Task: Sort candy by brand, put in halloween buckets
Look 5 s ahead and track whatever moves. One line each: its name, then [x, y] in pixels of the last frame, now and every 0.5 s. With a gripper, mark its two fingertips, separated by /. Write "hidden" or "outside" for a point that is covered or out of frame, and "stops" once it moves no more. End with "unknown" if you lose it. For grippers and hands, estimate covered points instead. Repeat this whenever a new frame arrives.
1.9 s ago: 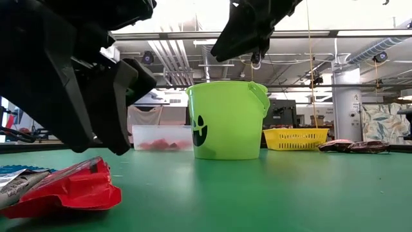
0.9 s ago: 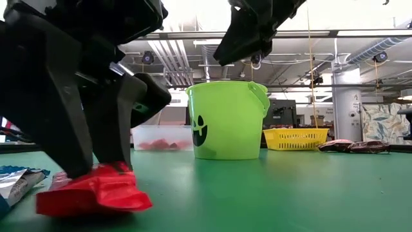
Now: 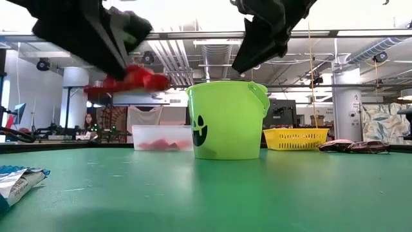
red candy packet: [128, 81] [150, 75] [157, 100] [157, 120] [158, 131] [158, 143] stops
blue and white candy packet: [16, 184] [16, 184] [16, 184] [16, 184] [16, 184] [16, 184] [16, 184] [16, 184] [14, 190] [22, 169] [63, 90]
robot's left gripper: [127, 79]/[127, 79] [153, 68]/[153, 68] [156, 96]/[156, 96] [156, 116]/[156, 116] [154, 110]/[154, 111] [116, 71]/[110, 68] [79, 93]/[57, 91] [62, 156]/outside [38, 215]/outside [6, 209]/outside [56, 83]/[56, 83]
robot's right gripper: [236, 69]/[240, 72] [239, 56]/[243, 60] [239, 56]/[243, 60] [239, 56]/[243, 60] [239, 56]/[243, 60] [244, 51]/[247, 57] [246, 36]/[249, 44] [251, 30]/[253, 39] [253, 29]/[255, 38] [256, 35]/[257, 44] [261, 46]/[262, 54]

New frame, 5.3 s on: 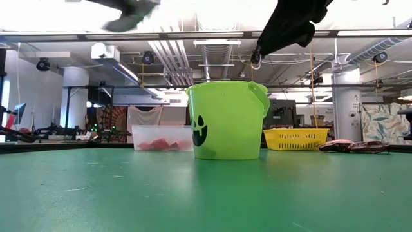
blue and white candy packet: [131, 18] [211, 55] hidden hidden hidden hidden hidden hidden hidden hidden hidden
dark brown candy packet: [368, 147] [368, 147] [368, 147] [368, 147] [368, 147] [368, 147] [368, 144] [350, 126] [276, 94] [277, 113] hidden
robot's left gripper: [135, 14]/[134, 14] [204, 54]/[204, 54] [217, 67]/[216, 67] [200, 49]/[197, 47] outside outside outside outside outside [62, 37]/[61, 29] [17, 74]/[16, 70]
robot's right gripper: [261, 46]/[262, 53] [261, 42]/[262, 49] [261, 35]/[264, 42] [298, 75]/[307, 76] [334, 111]/[344, 108] [366, 139]/[374, 132] [371, 150]/[373, 145] [365, 126]/[366, 125] [275, 93]/[277, 93] [278, 113]/[283, 112] [272, 102]/[281, 103]

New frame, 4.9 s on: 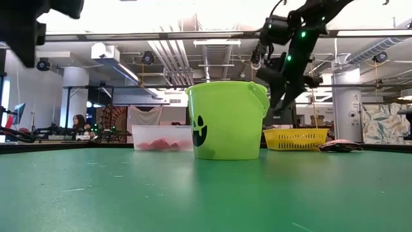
red candy packet: hidden hidden hidden hidden [110, 50] [151, 81] [162, 116] [164, 138] [165, 142] stops
robot's left gripper: [29, 64]/[28, 59] outside outside outside [97, 65]/[97, 65] [165, 74]/[165, 74] [169, 117]/[169, 117] [163, 121]/[165, 122] [171, 93]/[172, 92] [165, 23]/[163, 18] [162, 13]/[159, 7]
robot's right gripper: [274, 106]/[284, 106] [266, 89]/[274, 92] [264, 87]/[272, 89] [264, 87]/[272, 89] [264, 87]/[272, 89] [264, 87]/[272, 89] [263, 87]/[272, 89] [297, 92]/[308, 94] [338, 120]/[345, 115] [347, 137]/[348, 130] [344, 141]/[344, 133]

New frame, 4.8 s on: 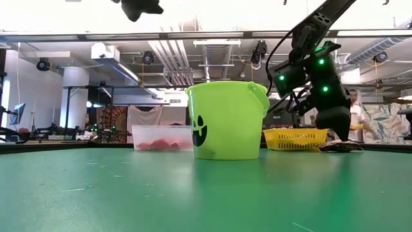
dark brown candy packet: [340, 146] [341, 147] [344, 145] [328, 138] [297, 128] [287, 131] stops
robot's left gripper: [161, 11]/[158, 4] [163, 17]/[160, 10] [163, 17]/[160, 10] [166, 17]/[164, 11] [175, 24]/[173, 18] [179, 24]/[178, 16] outside [100, 1]/outside [101, 28]/[96, 20] [89, 5]/outside [99, 45]/[91, 40]
robot's right gripper: [347, 138]/[347, 130] [347, 147]/[345, 139] [346, 149]/[346, 146] [308, 115]/[308, 115] [285, 112]/[287, 112] [281, 115]/[289, 114] [262, 48]/[265, 55] [298, 33]/[296, 40] [325, 34]/[321, 39] [337, 15]/[332, 19] [335, 23]/[331, 25]

